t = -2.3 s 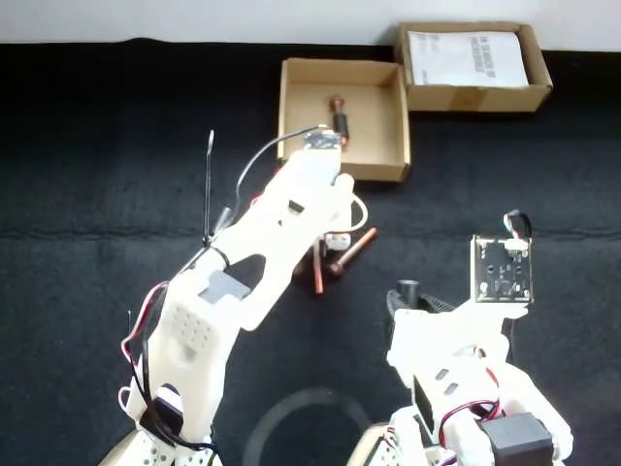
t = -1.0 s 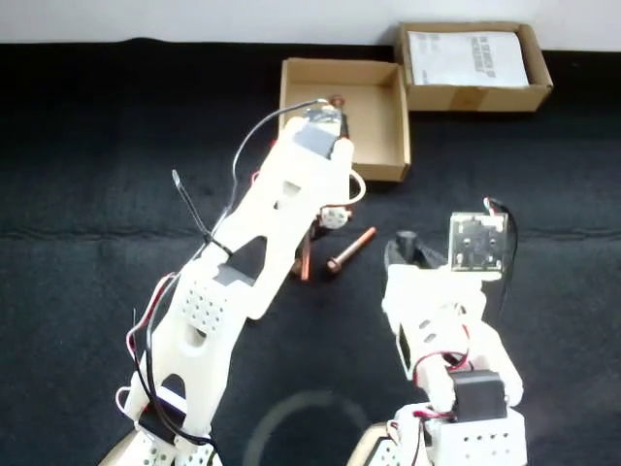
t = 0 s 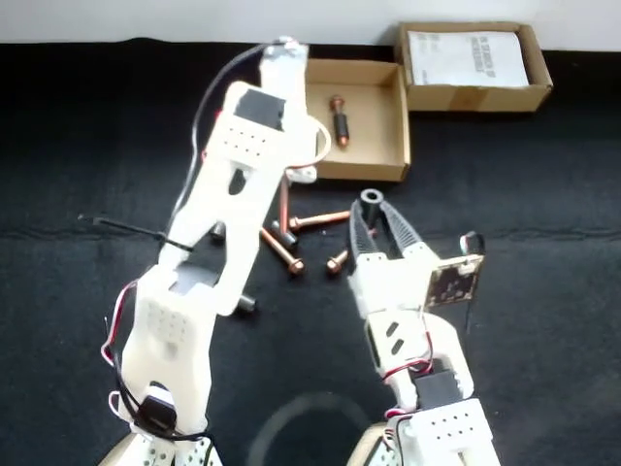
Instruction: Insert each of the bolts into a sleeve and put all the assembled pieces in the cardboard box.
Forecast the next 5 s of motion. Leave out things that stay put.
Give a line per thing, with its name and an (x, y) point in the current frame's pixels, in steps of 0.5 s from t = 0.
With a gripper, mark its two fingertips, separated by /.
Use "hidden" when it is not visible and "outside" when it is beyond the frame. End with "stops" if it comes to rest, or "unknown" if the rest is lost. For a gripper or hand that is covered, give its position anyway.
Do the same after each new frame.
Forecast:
copper bolt: (285, 195) (268, 158) (236, 121) (194, 98) (207, 148) (227, 187) (241, 191) (253, 180) (267, 163) (291, 177) (315, 191)
black sleeve: (371, 206) (359, 215) (350, 222) (346, 226) (338, 227) (336, 220) (338, 213) (338, 210) (333, 218) (331, 221) (328, 224)
left gripper: (278, 172)/(293, 173) (258, 132)/(274, 132) (225, 97)/(243, 96) (182, 81)/(202, 80) (196, 137)/(216, 138) (216, 177)/(238, 182) (230, 180)/(253, 187) (242, 169)/(266, 175) (255, 150)/(281, 157) (280, 164)/(304, 172) (305, 178)/(327, 186)
right gripper: (356, 204)/(382, 202) (345, 214)/(370, 211) (337, 221)/(361, 217) (332, 224)/(356, 221) (325, 226)/(349, 222) (323, 219)/(348, 216) (324, 212)/(349, 208) (324, 209)/(349, 205) (321, 217)/(345, 214) (319, 223)/(343, 219) (317, 229)/(341, 225)

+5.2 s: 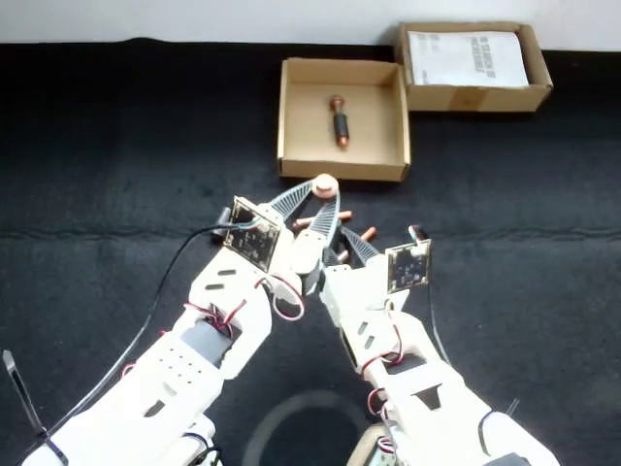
copper bolt: (324, 196) (315, 186) (307, 176) (303, 167) (303, 160) (319, 168) (326, 188) (326, 211) (328, 230) (334, 242) (335, 229)
black sleeve: (327, 225) (327, 223) (327, 221) (327, 220) (327, 220) (327, 220) (327, 222) (327, 223) (329, 228) (335, 237) (336, 221)
left gripper: (314, 183)/(337, 192) (306, 175)/(328, 181) (297, 166)/(320, 171) (293, 157)/(315, 160) (293, 148)/(314, 151) (309, 155)/(331, 159) (317, 174)/(339, 180) (314, 201)/(346, 214) (291, 212)/(324, 227) (239, 197)/(257, 203) (212, 206)/(221, 207)
right gripper: (316, 231)/(340, 227) (316, 228)/(339, 223) (315, 224)/(338, 219) (314, 222)/(338, 217) (314, 222)/(338, 217) (314, 222)/(338, 217) (314, 222)/(338, 217) (314, 223)/(338, 217) (316, 227)/(340, 223) (322, 236)/(346, 235) (322, 220)/(347, 222)

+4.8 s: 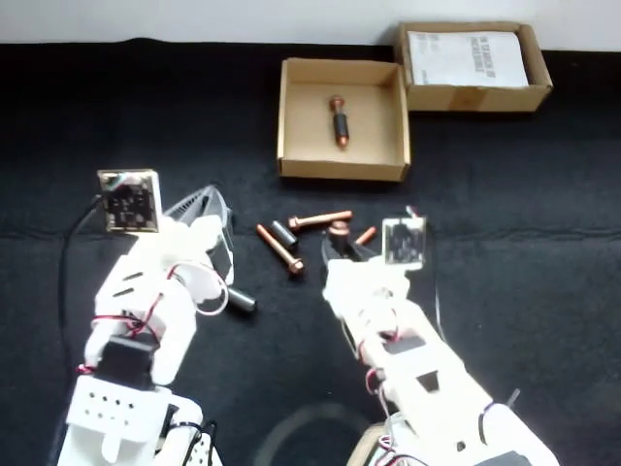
copper bolt: (338, 249) (331, 199) (318, 179) (308, 146) (312, 122) (318, 122) hidden hidden hidden hidden hidden
black sleeve: (339, 242) (332, 190) hidden hidden hidden hidden hidden hidden hidden hidden hidden
left gripper: (209, 188)/(216, 189) (218, 232)/(227, 234) (222, 253)/(231, 254) (222, 270)/(230, 272) (222, 279)/(231, 281) (222, 282)/(230, 283) (222, 286)/(231, 288) (223, 285)/(244, 286) (212, 275)/(242, 271) (192, 262)/(226, 251) (188, 257)/(223, 249)
right gripper: (325, 241)/(349, 243) (317, 188)/(343, 191) (308, 164)/(332, 164) (298, 131)/(322, 132) (302, 111)/(325, 111) (306, 125)/(329, 124) (305, 132)/(332, 131) (295, 138)/(327, 135) (283, 150)/(317, 145) (275, 160)/(309, 153) (291, 165)/(325, 159)

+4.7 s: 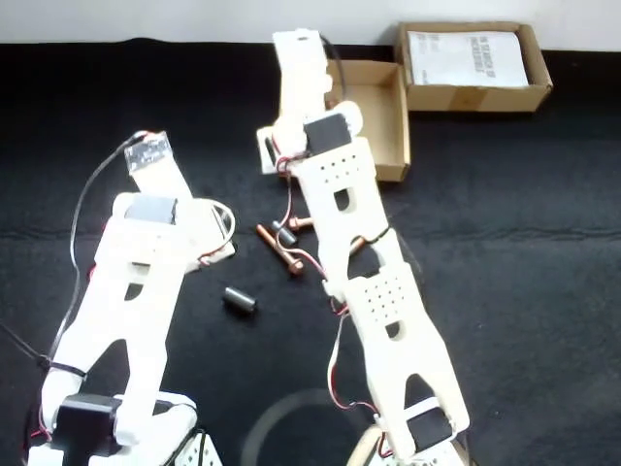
black sleeve: (240, 300) (240, 300) (240, 300) (240, 300) (240, 300) hidden hidden hidden (357, 203) (464, 212) (492, 236)
left gripper: (187, 257)/(221, 245) (188, 258)/(224, 252) (184, 261)/(218, 255) (152, 255)/(186, 245) (84, 260)/(119, 250) (79, 267)/(113, 256) (77, 272)/(111, 261) (93, 271)/(128, 262) (147, 262)/(179, 264) (218, 244)/(241, 262) (248, 230)/(260, 254)
right gripper: (272, 171)/(306, 163) (296, 174)/(329, 169) (284, 231)/(315, 220) (263, 284)/(293, 267) (241, 312)/(266, 291) (235, 310)/(255, 291) (235, 300)/(252, 283) (260, 259)/(284, 247) (341, 213)/(370, 211) (445, 215)/(475, 225) (472, 236)/(502, 250)

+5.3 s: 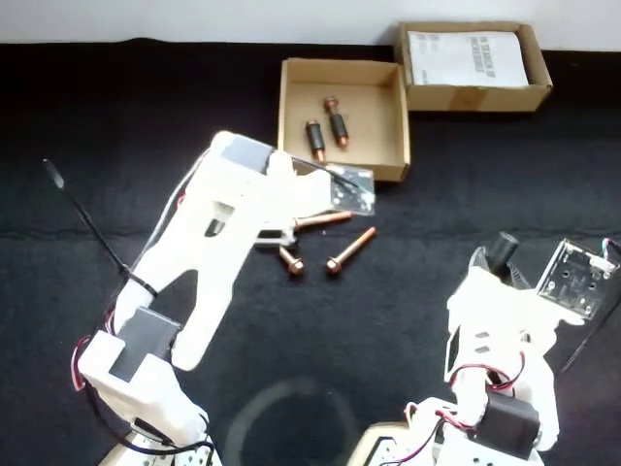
copper bolt: (280, 249) (280, 249) (280, 249) hidden hidden hidden hidden (255, 182) (277, 172) (318, 146) (359, 120)
black sleeve: (502, 250) (507, 252) (512, 253) (513, 253) (503, 252) (451, 242) (405, 218) (383, 204) (378, 190) (376, 193) (374, 195)
left gripper: (263, 224)/(267, 251) (271, 234)/(274, 257) (280, 243)/(281, 262) (283, 244)/(284, 260) (287, 238)/(289, 250) (287, 205)/(294, 216) (253, 170)/(267, 175) (247, 159)/(263, 160) (266, 149)/(282, 148) (310, 126)/(328, 129) (353, 104)/(375, 110)
right gripper: (481, 249)/(510, 265) (486, 251)/(516, 267) (491, 252)/(521, 269) (492, 252)/(522, 269) (482, 252)/(512, 267) (433, 244)/(462, 252) (389, 223)/(417, 225) (368, 208)/(395, 208) (362, 193)/(391, 192) (359, 196)/(388, 195) (357, 198)/(385, 198)

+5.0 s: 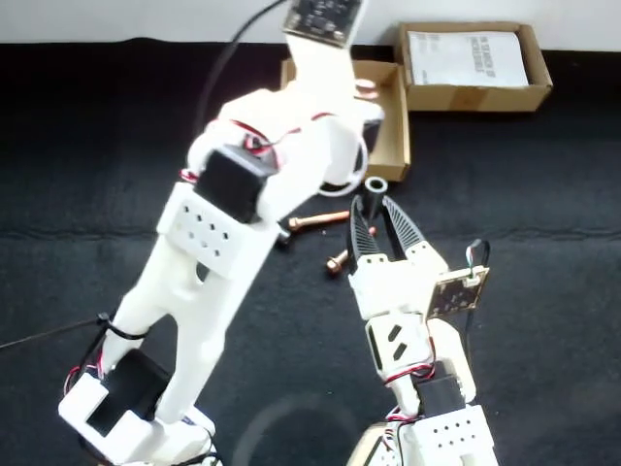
copper bolt: (359, 120) (369, 131) (371, 131) (377, 138) (384, 145) (382, 160) (377, 185) (373, 197) (371, 207) (373, 206) (376, 199)
left gripper: (353, 104)/(375, 110) (363, 115)/(385, 123) (364, 114)/(387, 124) (372, 122)/(394, 132) (379, 128)/(401, 139) (375, 144)/(403, 155) (365, 173)/(406, 186) (331, 177)/(387, 199) (250, 179)/(288, 194) (185, 211)/(196, 214) (186, 242)/(197, 244)

